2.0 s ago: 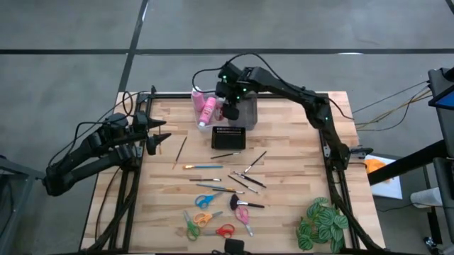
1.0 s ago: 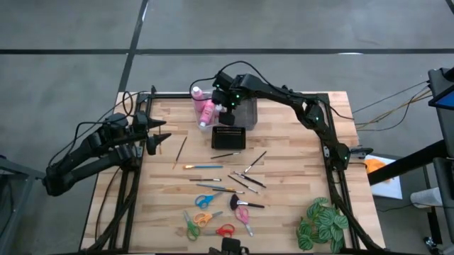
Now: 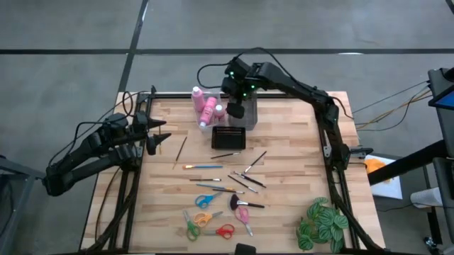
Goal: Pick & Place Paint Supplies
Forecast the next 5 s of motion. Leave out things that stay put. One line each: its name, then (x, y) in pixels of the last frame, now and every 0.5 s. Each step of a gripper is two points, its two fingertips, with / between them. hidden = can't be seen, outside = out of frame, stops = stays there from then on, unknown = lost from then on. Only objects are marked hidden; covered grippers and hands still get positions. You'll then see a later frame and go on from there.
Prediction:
robot's right gripper: (227, 111)/(230, 97) (244, 111)/(246, 99) (262, 126)/(264, 116) (264, 147)/(260, 137) (262, 156)/(256, 147) (261, 160)/(256, 152) (261, 160)/(255, 152) (261, 162)/(256, 153) (259, 159)/(258, 157) stops

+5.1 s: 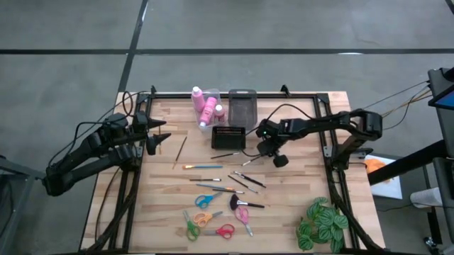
black paintbrush with silver ferrule: (255, 159) (252, 149) (247, 116) (244, 106) (244, 107) (244, 108) (246, 110) stops
robot's right gripper: (261, 156)/(261, 156) (259, 147)/(259, 146) (252, 115)/(252, 115) (247, 114)/(248, 114) (246, 115)/(247, 115) (246, 115)/(249, 114) (245, 114)/(249, 112) (249, 106)/(253, 103) (256, 125)/(259, 120) (261, 157)/(262, 152) (254, 175)/(256, 170)

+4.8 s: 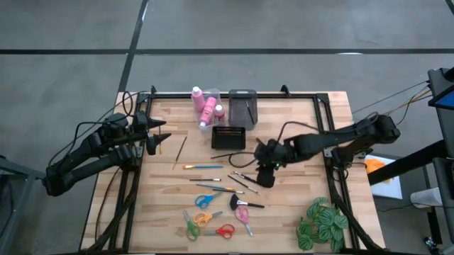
robot's right gripper: (256, 171)/(257, 166) (251, 176)/(253, 171) (249, 178)/(251, 173) (248, 181)/(249, 176) (247, 180)/(249, 175) (247, 178)/(248, 173) (247, 174)/(249, 170) (248, 175)/(249, 171) (248, 175)/(250, 171) (246, 175)/(248, 170) (248, 179)/(249, 175)

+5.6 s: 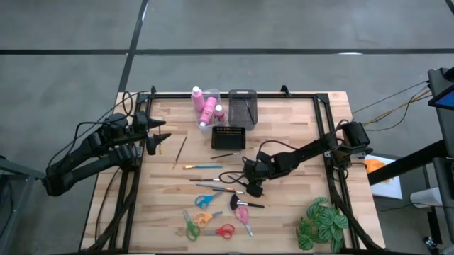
thick black paintbrush: (250, 177) (249, 176) (249, 175) (249, 175) (249, 174) (249, 151) (248, 129) (248, 106) stops
robot's right gripper: (248, 179)/(250, 174) (249, 177)/(250, 173) (250, 175)/(250, 175) (250, 176)/(250, 175) (248, 175)/(248, 175) (245, 158)/(245, 158) (249, 127)/(250, 126) (249, 110)/(249, 110) (244, 114)/(244, 114) (242, 107)/(242, 107) (242, 110)/(242, 110)

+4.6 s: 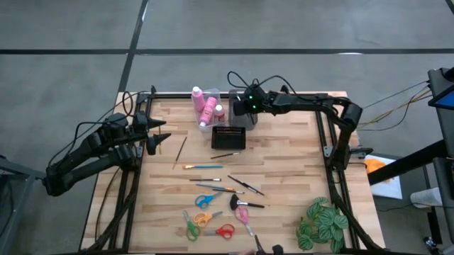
robot's right gripper: (242, 107)/(242, 107) (241, 110)/(242, 110) (239, 110)/(243, 110) (238, 108)/(241, 106) (235, 115)/(236, 111) (231, 144)/(231, 139) (227, 165)/(228, 160) (227, 166)/(227, 161) (225, 163)/(225, 159) (224, 157)/(225, 153) (227, 160)/(227, 156)

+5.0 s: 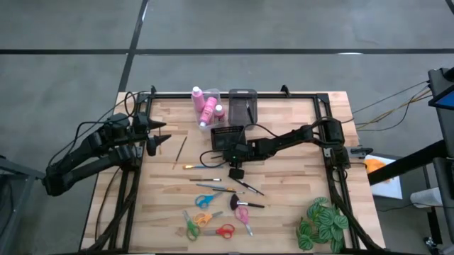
robot's right gripper: (227, 160)/(227, 156) (225, 159)/(226, 155) (225, 154)/(228, 150) (225, 152)/(228, 149) (221, 154)/(224, 152) (218, 159)/(221, 158) (215, 155)/(219, 153) (215, 150)/(219, 149) (216, 153)/(219, 152) (215, 161)/(218, 159) (221, 172)/(225, 170)

